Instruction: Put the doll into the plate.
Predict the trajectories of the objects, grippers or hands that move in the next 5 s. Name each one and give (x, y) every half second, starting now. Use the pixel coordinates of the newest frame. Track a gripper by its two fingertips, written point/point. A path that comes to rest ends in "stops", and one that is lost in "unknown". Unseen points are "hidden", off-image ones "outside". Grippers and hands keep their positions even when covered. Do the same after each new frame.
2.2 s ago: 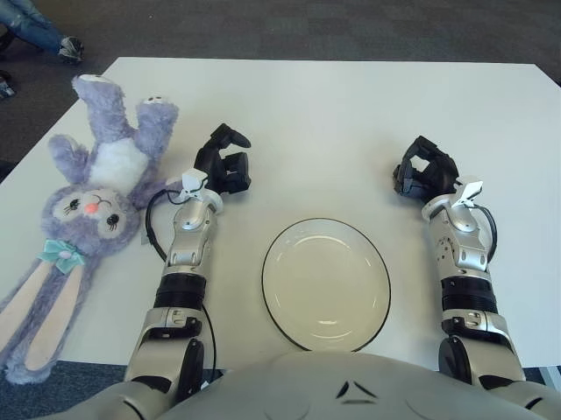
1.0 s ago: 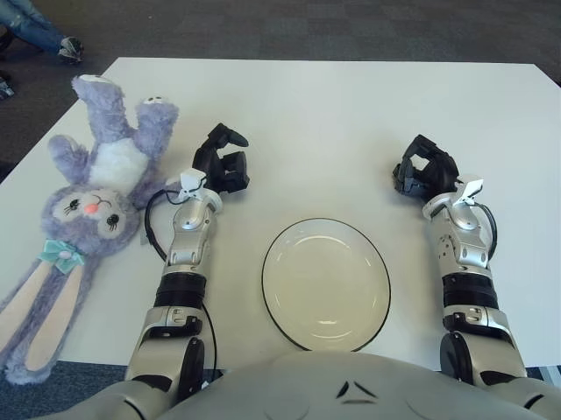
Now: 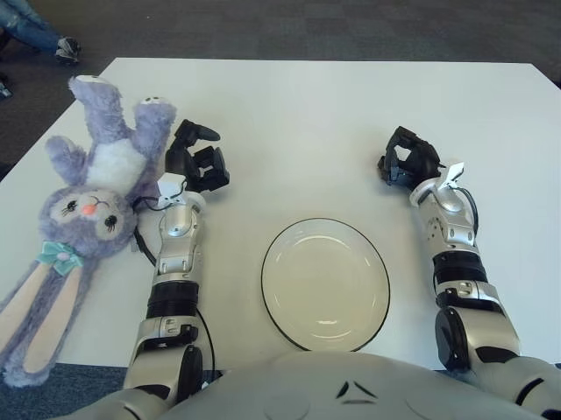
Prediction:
purple plush rabbit doll: (85, 215) (75, 215) (65, 214) stops
left gripper: (218, 149)/(219, 138) (198, 146)/(193, 133) (178, 144)/(167, 129) (169, 148)/(140, 124) (164, 154)/(121, 120) (175, 163)/(128, 123) (186, 171)/(136, 125) (163, 189)/(99, 136) (157, 193)/(85, 140) (155, 192)/(78, 140) (146, 193)/(67, 146)
right gripper: (383, 157)/(385, 171) (377, 146)/(380, 159) (371, 134)/(374, 148) (368, 133)/(371, 146) (366, 132)/(369, 145) (363, 130)/(367, 143) (360, 128)/(365, 141) (355, 126)/(360, 140) (352, 127)/(357, 140) stops

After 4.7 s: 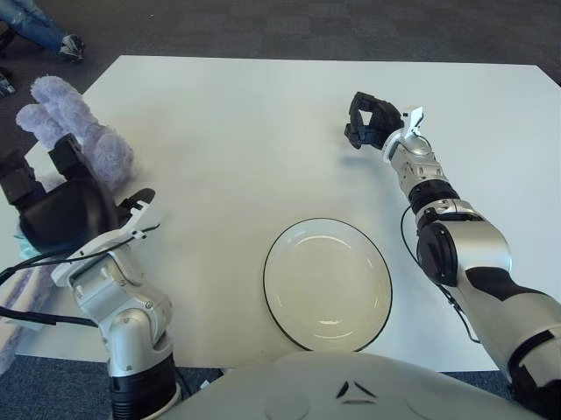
purple plush rabbit doll: (61, 212) (61, 212) (61, 212) (59, 210) (63, 204) (72, 197) (81, 190) (85, 189) (87, 189) (95, 187) (102, 186)
left gripper: (153, 191)/(75, 140) (141, 195)/(63, 150) (128, 199)/(51, 161) (122, 200)/(47, 169) (128, 196)/(56, 165) (139, 193)/(71, 159) (147, 193)/(86, 154) (146, 199)/(93, 151) (144, 198)/(95, 151) (150, 191)/(109, 150) (156, 189)/(119, 148)

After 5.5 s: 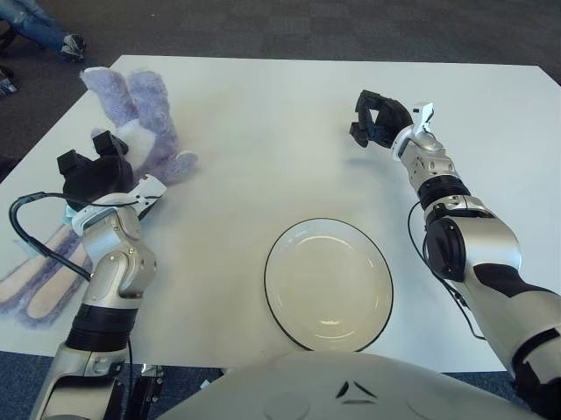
purple plush rabbit doll: (108, 185) (113, 184) (139, 171) (168, 164) (194, 158) (212, 154) (221, 156) stops
left gripper: (162, 189)/(127, 147) (166, 186)/(135, 146) (181, 181)/(164, 142) (204, 175)/(193, 136) (225, 171)/(216, 131) (241, 169)/(234, 131) (252, 170)/(246, 129) (253, 171)/(242, 121) (249, 171)/(229, 107) (244, 171)/(216, 96) (237, 171)/(203, 96)

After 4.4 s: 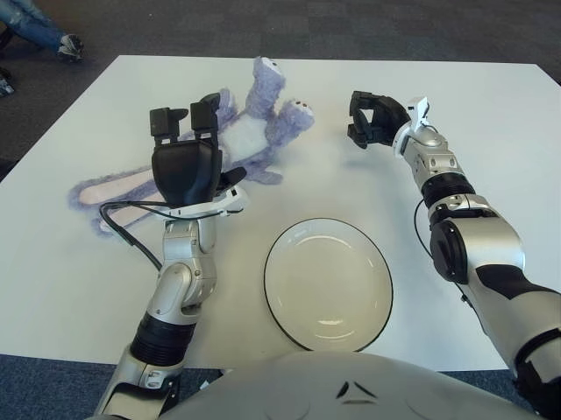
left gripper: (245, 171)/(218, 96) (238, 171)/(205, 96) (233, 170)/(195, 98) (235, 168)/(198, 109) (239, 168)/(205, 119) (242, 170)/(213, 122) (243, 172)/(218, 122) (245, 176)/(223, 123) (248, 175)/(227, 124) (243, 178)/(226, 124) (238, 181)/(224, 125)
right gripper: (350, 125)/(359, 137) (350, 126)/(359, 138) (350, 128)/(358, 140) (348, 130)/(357, 141) (345, 126)/(352, 138) (343, 124)/(346, 140) (338, 128)/(340, 147) (333, 150)/(316, 140) (330, 157)/(309, 128) stops

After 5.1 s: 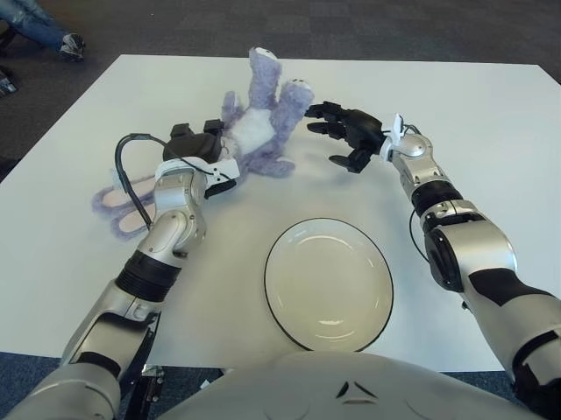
purple plush rabbit doll: (226, 151) (226, 151) (226, 151) (231, 152) (240, 156) (245, 156) (249, 156) (250, 156) (253, 157) (255, 157) (263, 149)
left gripper: (237, 181)/(224, 125) (236, 181)/(224, 126) (236, 179)/(224, 125) (240, 180)/(229, 128) (247, 185)/(238, 131) (252, 186)/(241, 133) (257, 187)/(245, 134) (258, 188)/(248, 134) (258, 188)/(249, 135) (256, 181)/(250, 134) (258, 170)/(253, 127)
right gripper: (329, 157)/(307, 126) (325, 152)/(311, 132) (317, 150)/(313, 130) (303, 148)/(308, 128) (295, 147)/(303, 125) (294, 135)/(302, 115) (292, 123)/(300, 106) (296, 117)/(303, 105) (299, 118)/(308, 107) (303, 119)/(313, 108) (313, 112)/(324, 102)

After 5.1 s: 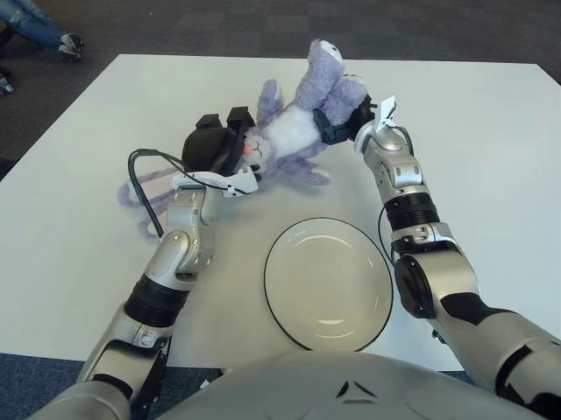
purple plush rabbit doll: (265, 147) (273, 143) (280, 139) (287, 141) (295, 148) (303, 157) (313, 164) (320, 182) (327, 202) (335, 220) (342, 228)
left gripper: (259, 167)/(254, 125) (266, 173)/(259, 120) (269, 171)/(265, 117) (273, 173)/(270, 118) (274, 179)/(275, 125) (274, 188)/(278, 133) (272, 194)/(277, 142) (269, 201)/(275, 156) (267, 208)/(273, 171) (266, 215)/(272, 184) (266, 219)/(273, 189)
right gripper: (315, 110)/(326, 101) (327, 106)/(339, 96) (338, 101)/(351, 92) (347, 104)/(362, 94) (362, 114)/(377, 104) (381, 133)/(394, 121) (393, 140)/(406, 128) (398, 153)/(413, 140) (403, 168)/(418, 154) (409, 183)/(424, 167) (416, 192)/(432, 175)

